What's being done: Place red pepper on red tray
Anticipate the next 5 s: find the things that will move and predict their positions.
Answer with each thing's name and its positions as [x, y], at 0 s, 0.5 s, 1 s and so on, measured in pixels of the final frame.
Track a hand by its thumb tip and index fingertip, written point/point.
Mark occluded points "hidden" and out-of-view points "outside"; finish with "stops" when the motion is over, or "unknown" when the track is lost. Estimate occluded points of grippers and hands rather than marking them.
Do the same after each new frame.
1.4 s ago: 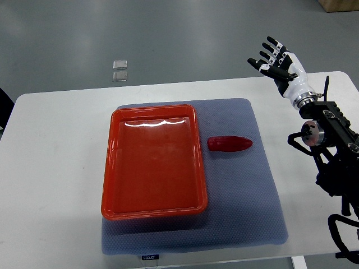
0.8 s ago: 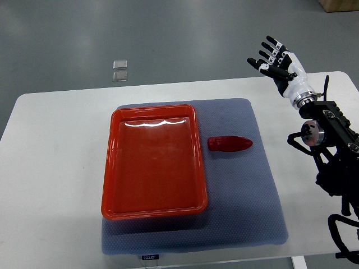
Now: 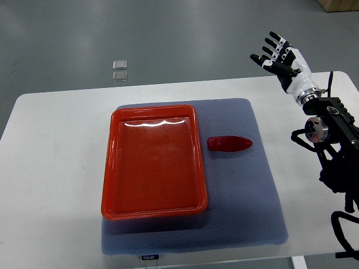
red pepper: [229, 143] [229, 143] [229, 143] [229, 143] [229, 143] [226, 133] [222, 123] [194, 123] [147, 155] [155, 151] [153, 148]
white and black robot hand: [252, 57]/[271, 34] [246, 91]/[244, 67] [239, 125]/[218, 100] [239, 149]/[207, 124] [241, 151]/[213, 129] [238, 140]/[214, 120] [235, 128]/[216, 112] [209, 127]/[191, 113] [164, 156]/[143, 145] [172, 151]/[149, 140] [169, 139]/[145, 121]

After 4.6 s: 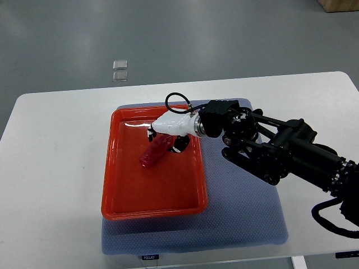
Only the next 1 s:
white and black robot hand: [174, 150]/[150, 139] [168, 136]/[143, 116] [198, 81]/[202, 53]

